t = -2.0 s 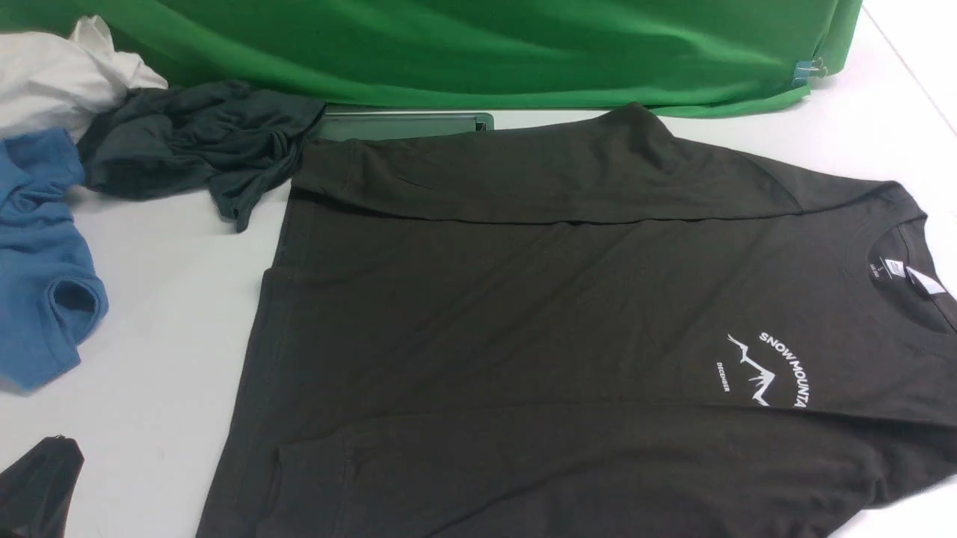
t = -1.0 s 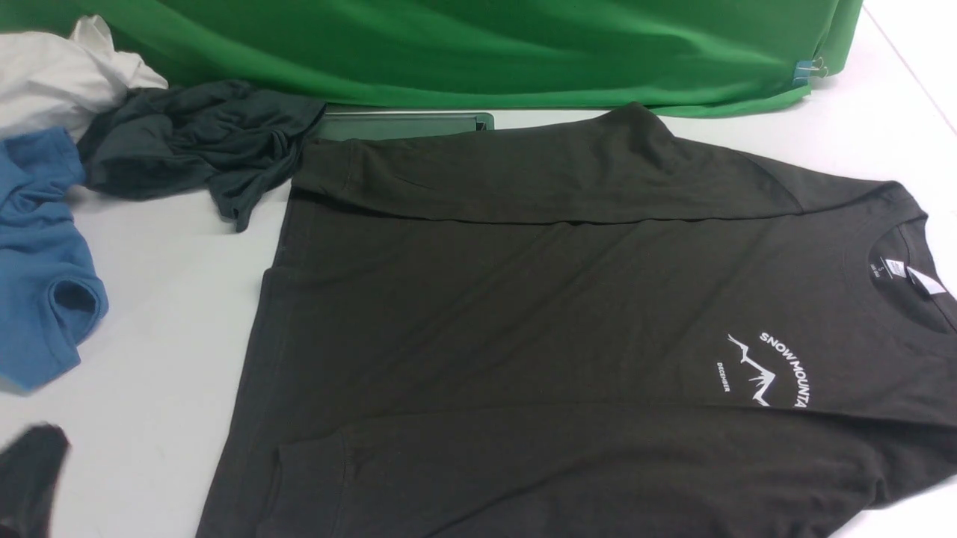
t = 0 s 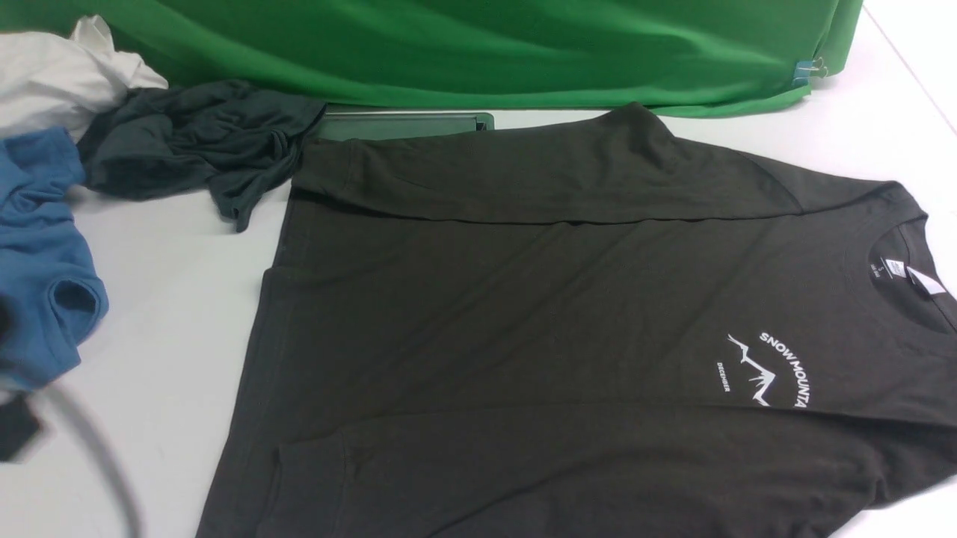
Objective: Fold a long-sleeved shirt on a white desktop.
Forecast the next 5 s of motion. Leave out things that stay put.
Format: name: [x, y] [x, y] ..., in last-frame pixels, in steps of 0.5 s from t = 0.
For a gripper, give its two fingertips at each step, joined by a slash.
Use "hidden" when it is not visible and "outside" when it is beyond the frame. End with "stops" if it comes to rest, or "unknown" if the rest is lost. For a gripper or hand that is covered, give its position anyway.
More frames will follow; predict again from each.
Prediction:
robot's left gripper: outside [273, 365]/[275, 366] [363, 387]/[365, 388] [343, 403]/[345, 404] [335, 446]/[337, 448] [284, 439]/[303, 457] [279, 443]/[306, 477] [284, 450]/[304, 469] [293, 451]/[297, 455] [292, 407]/[296, 411] [306, 333]/[311, 336]

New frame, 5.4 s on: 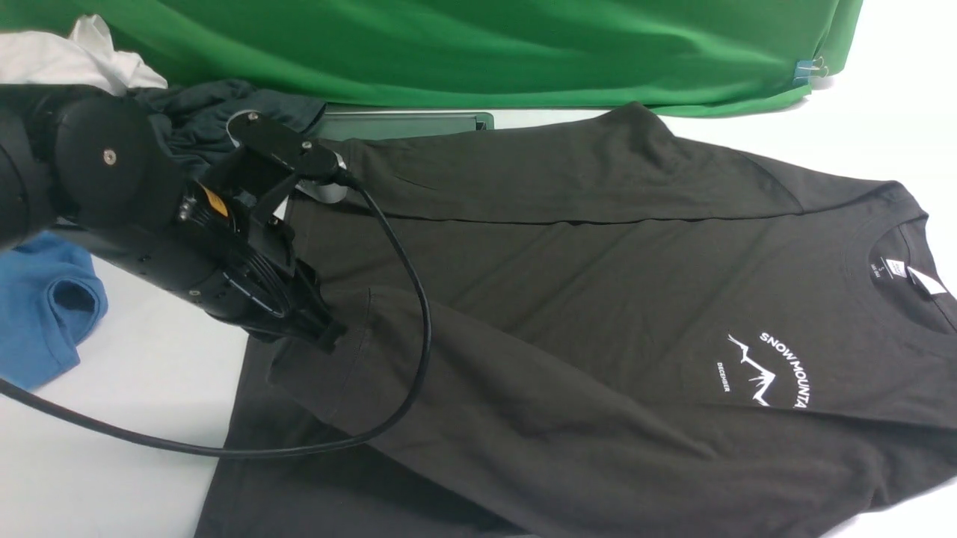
robot's left gripper: [310, 315]/[315, 319] [294, 269]/[299, 272] [298, 294]/[303, 297] [299, 298]/[303, 301] [299, 298]/[304, 301] [301, 292]/[305, 295] [309, 244]/[313, 247] [321, 263]/[327, 268] [297, 233]/[329, 255] [343, 175]/[350, 196] [341, 175]/[341, 209]
robot's right gripper: outside outside [745, 342]/[778, 301] [696, 386]/[715, 347] [689, 396]/[698, 379] [702, 367]/[703, 365] [704, 352]/[705, 350] [696, 349]/[712, 333] [830, 318]/[869, 291] outside outside

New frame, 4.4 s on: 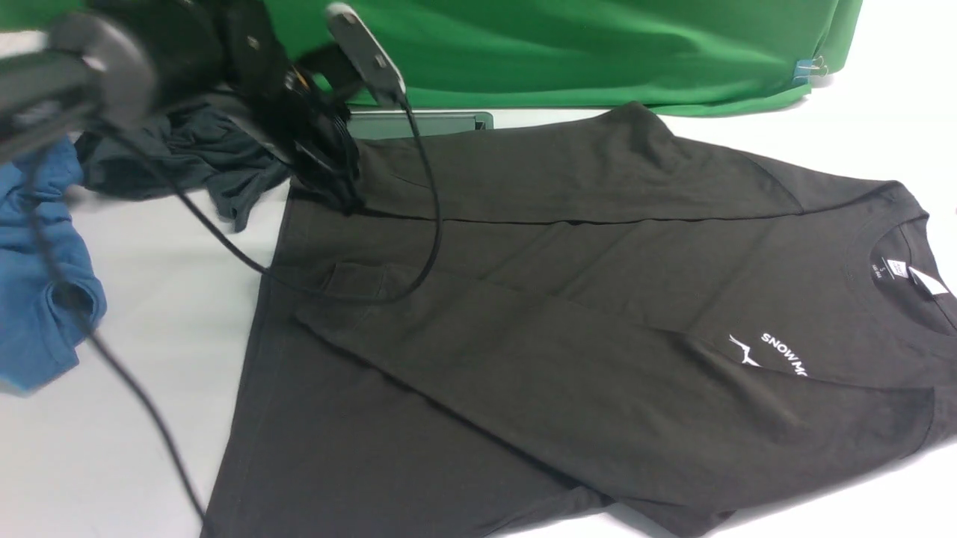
black long-sleeved shirt: [576, 336] [576, 336] [576, 336] [576, 336] [576, 336] [576, 337] [576, 338] [576, 338] [576, 338] [576, 338] [582, 354]
robot's left gripper: [344, 167]/[350, 176] [340, 172]/[341, 212] [342, 174]/[342, 178] [337, 173]/[338, 176] [351, 213]/[351, 217] [341, 279]/[342, 285] [328, 272]/[346, 331] [349, 420]/[351, 425] [236, 517]/outside [234, 499]/[229, 522] [252, 529]/outside
robot's right gripper: outside outside outside outside outside outside outside [915, 251]/outside [905, 251]/[951, 224] [898, 254]/[943, 227] [881, 320]/[921, 291]

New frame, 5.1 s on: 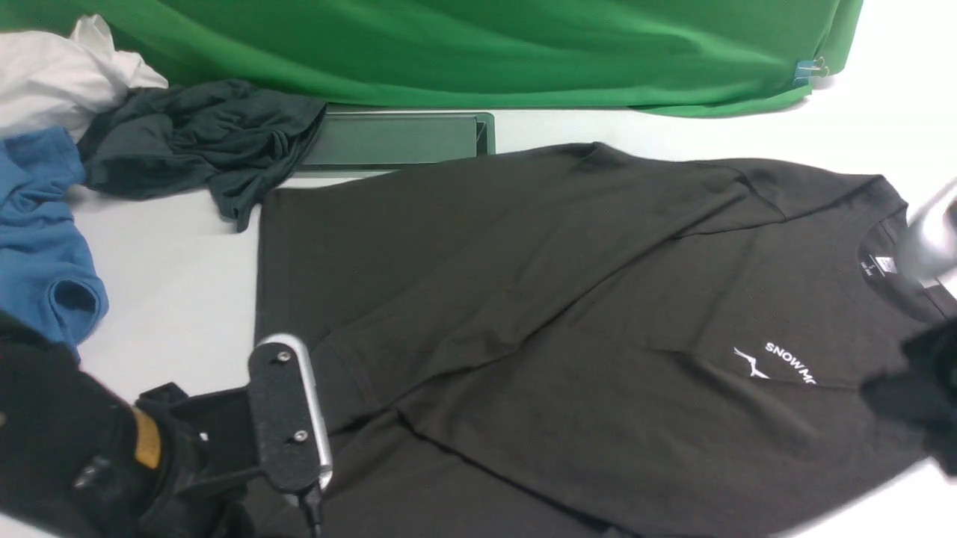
black long-sleeved shirt: [583, 359] [583, 363] [579, 368] [574, 375] [574, 375] [574, 375] [607, 398] [592, 350] [586, 306] [583, 278] [586, 272]
robot's left gripper: outside outside outside outside outside outside outside [189, 416]/[197, 421] [199, 297]/[207, 299] [244, 228]/[250, 230] [269, 213]/[278, 218]
robot's right gripper: [880, 392]/[915, 358] outside/[915, 477] [890, 494]/[879, 454] outside outside/[907, 500] [868, 497]/[864, 484] outside [882, 373]/[882, 370] [823, 207]/[824, 205] [794, 181]/[795, 179] [764, 203]/[789, 177]

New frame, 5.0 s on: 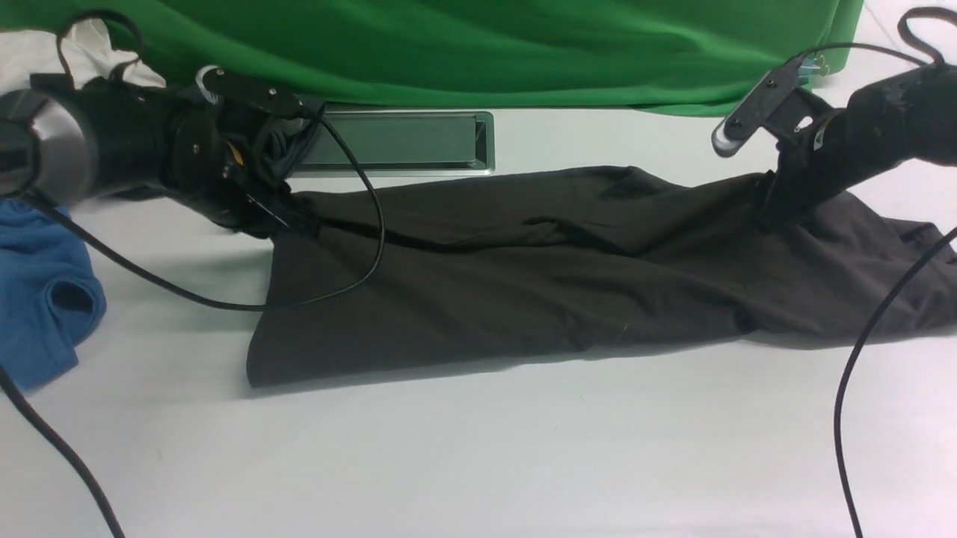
black long-sleeved shirt: [586, 272] [586, 272] [586, 265] [586, 259] [586, 257] [586, 257] [586, 257] [586, 257] [588, 252] [590, 242] [592, 236]
robot's left gripper: [269, 213]/[278, 218] [262, 177]/[286, 188] [381, 241]/[383, 242] [396, 292]/[397, 293] [393, 311]/[394, 312] [404, 307]/[405, 308] [406, 307]/[407, 308] [405, 314]/[406, 315] [404, 314]/[406, 315] [400, 323]/[401, 324] [396, 291]/[398, 293]
robot's right gripper: [764, 203]/[789, 177] [699, 201]/[703, 198] [652, 262]/[653, 261] [639, 235]/[641, 234] [633, 160]/[634, 159] [642, 141]/[645, 140] [585, 154]/[627, 137] [601, 157]/[611, 151] [602, 127]/[604, 125] [607, 109]/[613, 105] [760, 89]/[796, 76]

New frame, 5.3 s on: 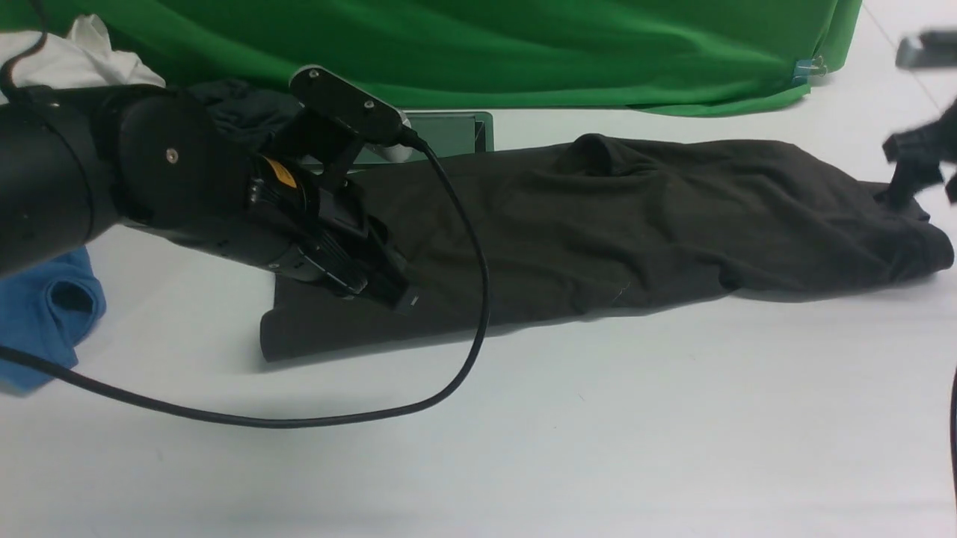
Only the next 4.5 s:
black long-sleeved shirt: [592, 236] [591, 236] [592, 235] [595, 234] [595, 236] [594, 236] [637, 256] [665, 266] [671, 241] [617, 227]
robot's left gripper: [393, 265]/[394, 266] [393, 264]/[394, 265] [393, 264]/[394, 265] [393, 265]/[394, 266] [392, 267]/[394, 268] [392, 266]/[394, 267] [363, 204]/[365, 206] [306, 240]/[308, 241] [277, 210]/[279, 212] [277, 210]/[279, 212]
robot's right gripper: [890, 200]/[939, 199] [857, 223]/[893, 223] [876, 203]/[883, 203] [885, 181]/[916, 178] [876, 188]/[939, 194] [866, 212]/[903, 216] outside outside [909, 74]/[920, 75] outside

